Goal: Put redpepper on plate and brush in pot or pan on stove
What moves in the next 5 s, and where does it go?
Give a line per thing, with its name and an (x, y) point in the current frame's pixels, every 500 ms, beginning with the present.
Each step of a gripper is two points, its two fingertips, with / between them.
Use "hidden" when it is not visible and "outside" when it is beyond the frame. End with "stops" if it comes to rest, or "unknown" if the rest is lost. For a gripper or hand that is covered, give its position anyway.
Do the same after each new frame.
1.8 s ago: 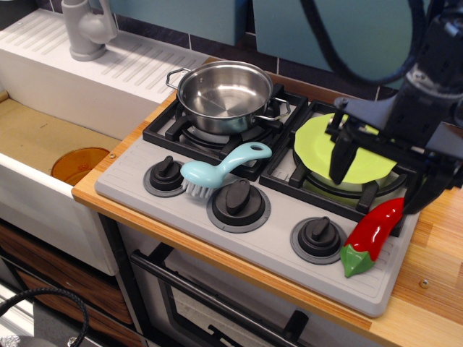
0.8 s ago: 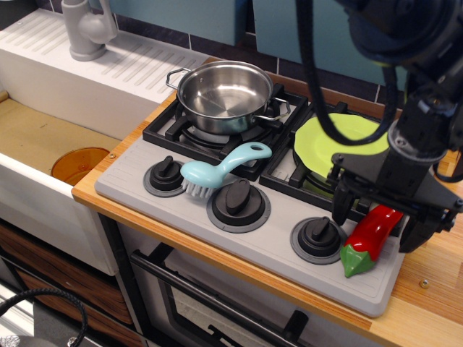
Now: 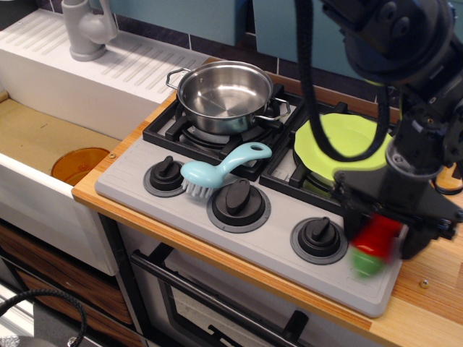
red pepper: (377, 240) (382, 256) (375, 247) (369, 237) (381, 176) (366, 127) (339, 122) (332, 137) stops
black robot gripper: (350, 238)/(405, 258) (362, 243)/(403, 258) (354, 235)/(396, 252) (347, 228)/(390, 245) (358, 169)/(401, 186) (347, 121)/(387, 137) (323, 109)/(362, 125) (313, 115)/(359, 135) (309, 112)/(362, 136) (304, 109)/(364, 137) (297, 105)/(357, 135)

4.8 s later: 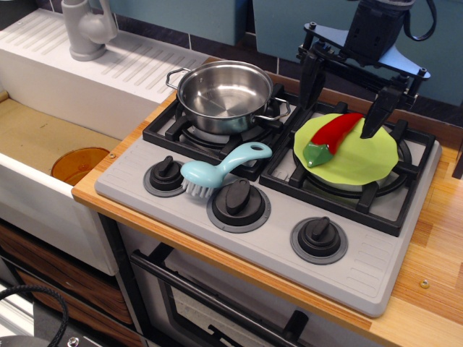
black robot gripper: (303, 108)/(365, 137) (277, 94)/(336, 125) (211, 54)/(265, 91) (196, 94)/(250, 130) (188, 115)/(241, 150) (186, 123)/(238, 153) (184, 133)/(235, 161) (187, 148)/(238, 176) (193, 154)/(239, 179) (200, 158)/(239, 179) (207, 167)/(230, 180)

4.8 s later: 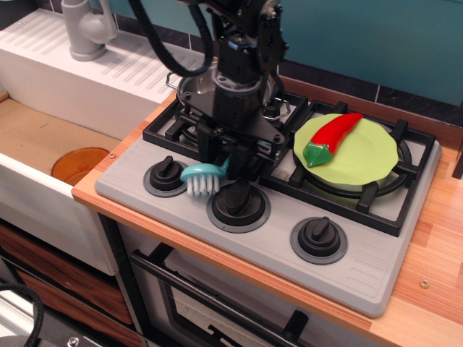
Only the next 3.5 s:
light blue dish brush: (218, 169) (214, 174) (209, 169) (198, 117) (240, 61) (226, 47) (212, 33) (206, 52)
black robot gripper: (206, 164)/(233, 179) (207, 171)/(226, 181) (205, 168)/(219, 176) (195, 118)/(209, 125) (239, 61)/(254, 69) (225, 48)/(239, 55) (211, 34)/(224, 41) (204, 53)/(218, 60)

